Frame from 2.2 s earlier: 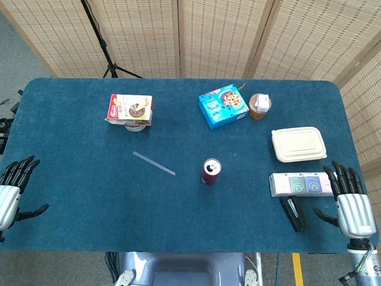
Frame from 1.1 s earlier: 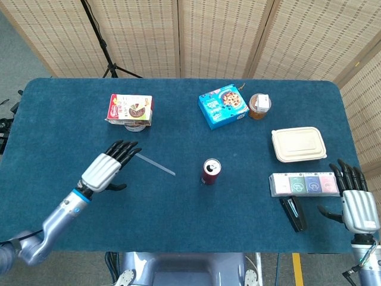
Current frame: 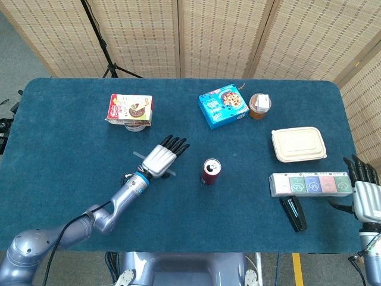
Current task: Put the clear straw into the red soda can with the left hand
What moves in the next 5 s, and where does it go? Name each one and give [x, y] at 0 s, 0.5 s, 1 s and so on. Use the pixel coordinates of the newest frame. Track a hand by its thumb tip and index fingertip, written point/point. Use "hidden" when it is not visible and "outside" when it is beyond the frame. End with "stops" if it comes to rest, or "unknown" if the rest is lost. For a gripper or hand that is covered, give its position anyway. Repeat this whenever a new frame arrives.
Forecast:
clear straw: [154, 163] [156, 160] [157, 159] [157, 159] [158, 160] [161, 164] [163, 167] [163, 167] [163, 167] [163, 167] [162, 163]
left robot hand: [170, 175]/[190, 145] [175, 169]/[194, 138] [167, 171]/[185, 138] [147, 179]/[164, 145] [137, 184]/[152, 149] [137, 195]/[156, 162] [138, 204]/[159, 169] [142, 208]/[164, 172] [164, 209]/[185, 174] [174, 203]/[192, 167] [177, 196]/[193, 159]
right robot hand: [329, 201]/[344, 158] [329, 200]/[344, 158] [328, 201]/[343, 159] [326, 201]/[341, 159] [325, 202]/[339, 159] [324, 203]/[338, 160] [323, 203]/[337, 161] stops

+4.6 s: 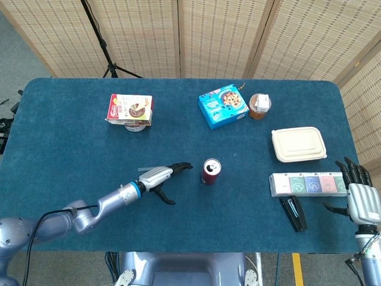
clear straw: [163, 167] [161, 161] [152, 142] [146, 131] [146, 131] [146, 131] [146, 131] [153, 136] [161, 143] stops
left robot hand: [175, 203]/[193, 167] [178, 194]/[192, 157] [173, 185]/[185, 148] [154, 178]/[165, 141] [130, 173]/[138, 136] [120, 170]/[125, 133] [131, 170]/[136, 134] [144, 176]/[153, 140] [153, 179]/[167, 147] [151, 167]/[163, 150] [151, 156]/[159, 151]

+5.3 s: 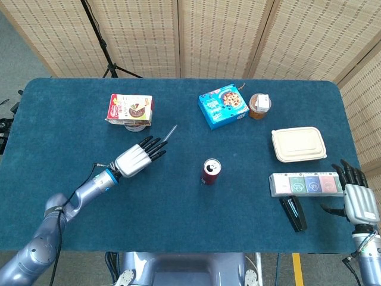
clear straw: [163, 144] [163, 144] [163, 143] [163, 143] [163, 142] [164, 142] [158, 143] [156, 143] [162, 145] [168, 150] [170, 162]
left robot hand: [156, 159]/[166, 151] [156, 157]/[162, 153] [156, 155]/[162, 152] [158, 155]/[165, 152] [159, 154]/[166, 151] [161, 155]/[167, 152] [161, 155]/[168, 153] [163, 155]/[169, 153] [165, 157]/[170, 153] [166, 160]/[169, 155] [164, 168]/[167, 163]

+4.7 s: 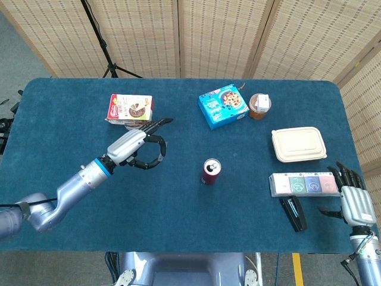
clear straw: [163, 151] [175, 169] [189, 170] [197, 168] [199, 168] [201, 168] [202, 168] [204, 167] [206, 168] [207, 168] [209, 170]
left robot hand: [160, 160]/[163, 155] [167, 173]/[170, 168] [182, 172]/[185, 168] [191, 170]/[194, 166] [194, 169]/[197, 165] [196, 169]/[198, 165] [198, 169]/[200, 165] [200, 168]/[202, 165] [202, 167]/[205, 164] [204, 168]/[206, 165] [205, 168]/[212, 160]
right robot hand: [317, 208]/[328, 167] [318, 207]/[329, 166] [321, 206]/[332, 165] [323, 205]/[335, 164] [324, 205]/[336, 164] stops

